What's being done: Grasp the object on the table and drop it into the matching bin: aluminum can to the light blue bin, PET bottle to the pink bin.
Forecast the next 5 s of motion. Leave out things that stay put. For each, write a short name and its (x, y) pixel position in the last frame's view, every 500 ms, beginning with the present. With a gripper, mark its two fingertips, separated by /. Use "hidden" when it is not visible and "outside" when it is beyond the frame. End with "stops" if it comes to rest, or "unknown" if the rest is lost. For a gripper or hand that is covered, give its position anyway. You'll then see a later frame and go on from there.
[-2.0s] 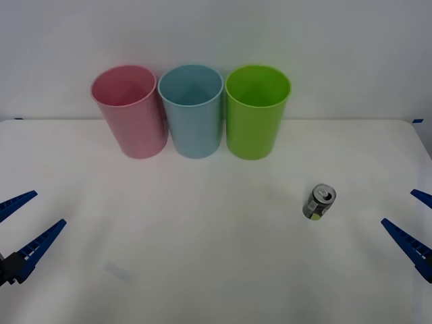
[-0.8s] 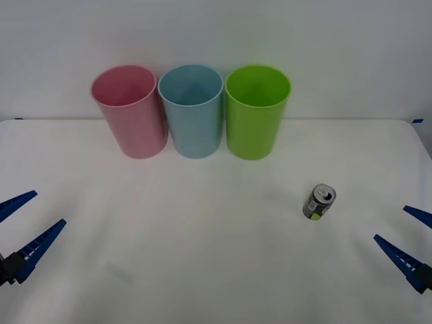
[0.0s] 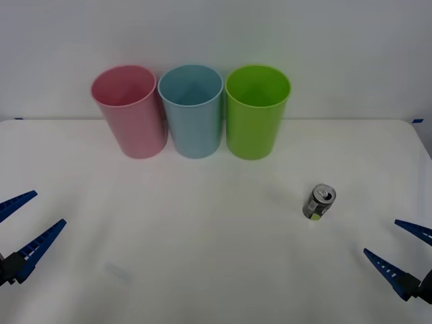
aluminum can: (319, 202) (319, 202) (319, 202) (319, 202) (319, 202) (319, 202) (319, 202) (317, 203) (313, 202) (314, 197) (304, 177)
robot's right gripper: (368, 249)/(397, 222) (347, 244)/(375, 221) (330, 237)/(359, 215) (317, 230)/(346, 210) (309, 219)/(338, 201) (297, 208)/(327, 192) (290, 204)/(320, 188) (295, 201)/(314, 190) (301, 196)/(303, 195) (302, 190)/(304, 189) (295, 178)/(297, 177)

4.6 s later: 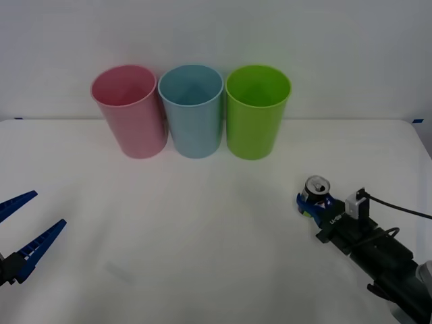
aluminum can: (314, 196) (302, 172) (290, 148) (274, 123) (248, 98) (223, 72) (205, 56) (196, 62) (194, 90) (192, 109) hidden
robot's right gripper: (302, 189)/(304, 188) (293, 174)/(295, 173) (278, 149)/(280, 148) (261, 114)/(263, 113) (238, 82)/(240, 81) (213, 61)/(216, 60) (189, 50)/(191, 50) (188, 46)/(191, 46) (182, 49)/(194, 44) (167, 55)/(204, 39) (171, 65)/(207, 46)

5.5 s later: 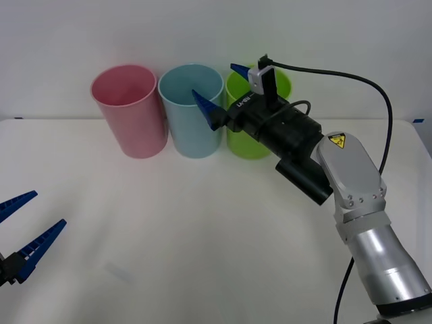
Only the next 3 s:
robot's right gripper: (194, 88)/(229, 65) (228, 125)/(263, 98) (269, 164)/(303, 135) (309, 193)/(341, 162) (343, 218)/(379, 185) (367, 244)/(403, 212) (379, 261)/(413, 228)

